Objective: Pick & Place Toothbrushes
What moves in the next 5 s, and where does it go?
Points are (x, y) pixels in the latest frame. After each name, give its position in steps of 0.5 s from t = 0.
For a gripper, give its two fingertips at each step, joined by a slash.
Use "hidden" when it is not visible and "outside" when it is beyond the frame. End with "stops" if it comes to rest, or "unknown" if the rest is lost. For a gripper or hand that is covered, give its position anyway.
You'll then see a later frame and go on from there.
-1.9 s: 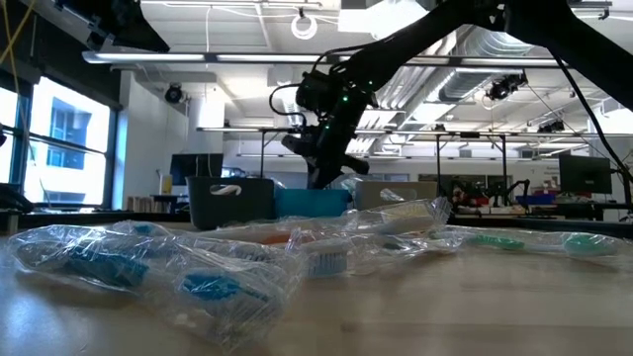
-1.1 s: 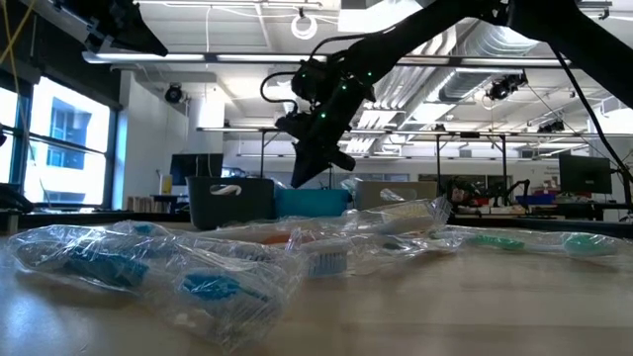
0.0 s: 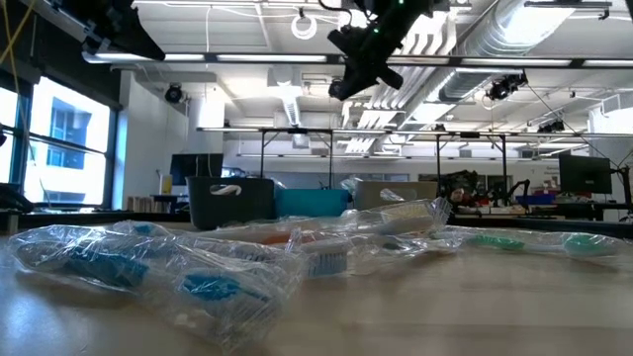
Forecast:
robot's left gripper: (166, 59)/(166, 59) (164, 61)/(164, 61) (164, 61)/(164, 61) (164, 61)/(164, 61) (169, 59)/(169, 59) (197, 86)/(197, 86) (225, 113)/(225, 113) (221, 125)/(221, 125) (220, 125)/(220, 125) (232, 115)/(232, 115) (237, 95)/(237, 95)
robot's right gripper: (340, 98)/(340, 98) (362, 81)/(362, 81) (405, 53)/(406, 53) (430, 42)/(430, 42) (439, 36)/(439, 36) (439, 34)/(439, 34) (439, 36)/(439, 36) (433, 46)/(433, 46) stops

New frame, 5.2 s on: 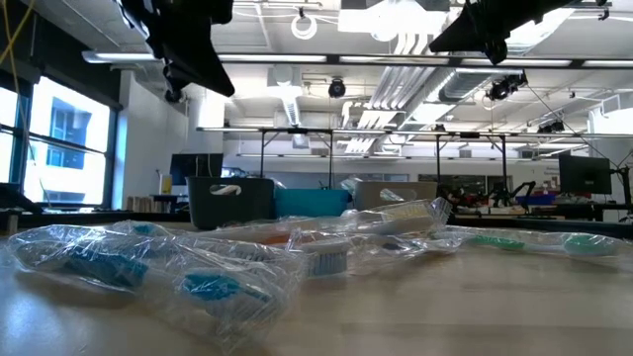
wrapped light blue and white toothbrush: (226, 238) (226, 238) (226, 238) (226, 238) (223, 238) (218, 239) (213, 239) (212, 239) (212, 239) (204, 239) (197, 239)
robot's left gripper: (232, 93)/(232, 93) (222, 129)/(222, 129) (204, 162)/(197, 157) (185, 214)/(170, 211) (190, 234)/(175, 233) (190, 234)/(176, 233) (191, 234)/(176, 233) (191, 234)/(176, 233) (190, 234)/(176, 233) (170, 234)/(163, 232) (161, 246)/(149, 244)

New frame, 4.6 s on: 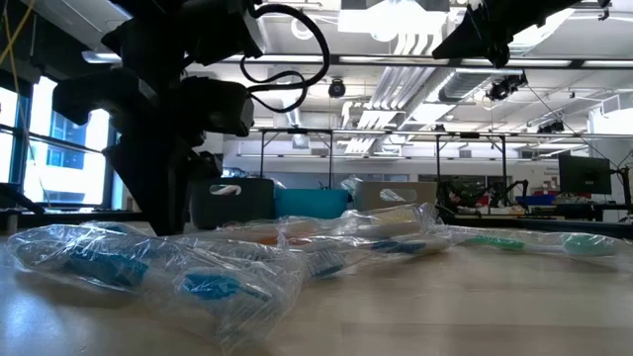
wrapped light blue and white toothbrush: (201, 239) (196, 239) (188, 240) (177, 230) (210, 174) (242, 107) (274, 88) (290, 115) (303, 142) (301, 166) (304, 180)
robot's left gripper: (170, 235)/(163, 233) (163, 246)/(153, 243) (154, 246)/(153, 245) (135, 233)/(135, 233) (174, 164)/(174, 164) (219, 106)/(219, 106) (266, 84)/(266, 84) (292, 105)/(292, 105) (302, 142)/(302, 142) (301, 163)/(301, 163) (301, 173)/(301, 173)

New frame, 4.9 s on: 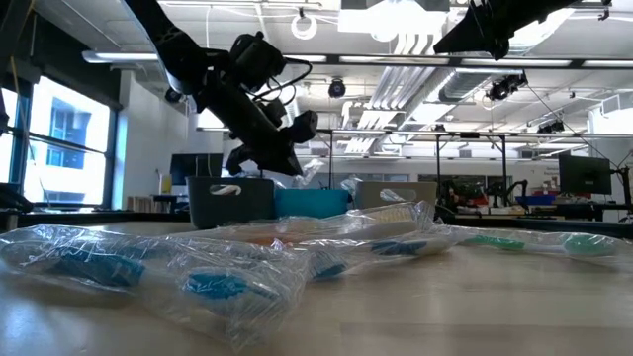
wrapped light blue and white toothbrush: (304, 178) (305, 186) (306, 194) stops
robot's left gripper: (301, 173)/(301, 173) (297, 174)/(300, 173) (293, 162)/(298, 160) (268, 168)/(268, 167) (280, 160)/(280, 160) (291, 131)/(291, 131) (281, 87)/(281, 87) (265, 48)/(265, 48) (264, 28)/(264, 28) (250, 22)/(250, 22) (210, 25)/(210, 25)
robot's right gripper: (434, 51)/(434, 51) (434, 51)/(434, 51) (434, 51)/(434, 51) (434, 51)/(434, 51) (434, 51)/(434, 51) (435, 53)/(435, 53) (435, 53)/(435, 53) (435, 53)/(435, 53) (435, 53)/(435, 53) (435, 53)/(435, 53) (427, 75)/(427, 75)

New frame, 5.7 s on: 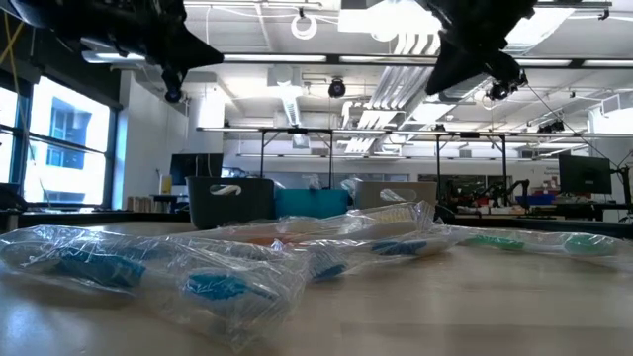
wrapped green toothbrush: (524, 242) (524, 242) (524, 242) (524, 242) (524, 242) (524, 242) (524, 242) (511, 211) (493, 171) (427, 126) (380, 112)
robot's left gripper: (223, 58)/(223, 58) (223, 60)/(223, 60) (223, 60)/(223, 60) (221, 67)/(221, 67) (220, 69)/(220, 69) (220, 69)/(220, 69) (220, 69)/(220, 69) (220, 69)/(220, 69) (220, 69)/(220, 69) (221, 78)/(221, 78) (221, 78)/(221, 78)
robot's right gripper: (428, 95)/(428, 95) (479, 160)/(479, 160) (467, 195)/(475, 198) (458, 215)/(473, 219) (457, 235)/(470, 236) (459, 249)/(472, 250) (460, 251)/(473, 251) (466, 251)/(469, 251) (450, 212)/(452, 213) (387, 110)/(388, 112) (374, 92)/(375, 92)

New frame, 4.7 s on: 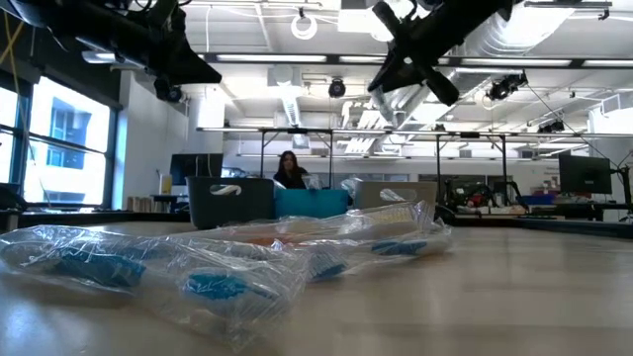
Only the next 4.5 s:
wrapped green toothbrush: (387, 107) (375, 115) (377, 142) (378, 169) (380, 196) stops
robot's right gripper: (371, 92)/(372, 94) (373, 91)/(374, 92) (377, 138)/(378, 138) (379, 166)/(381, 167) (374, 166)/(385, 171) (374, 135)/(383, 141) (362, 98)/(366, 106) (345, 75)/(348, 84) (333, 58)/(336, 68) (326, 35)/(329, 47)

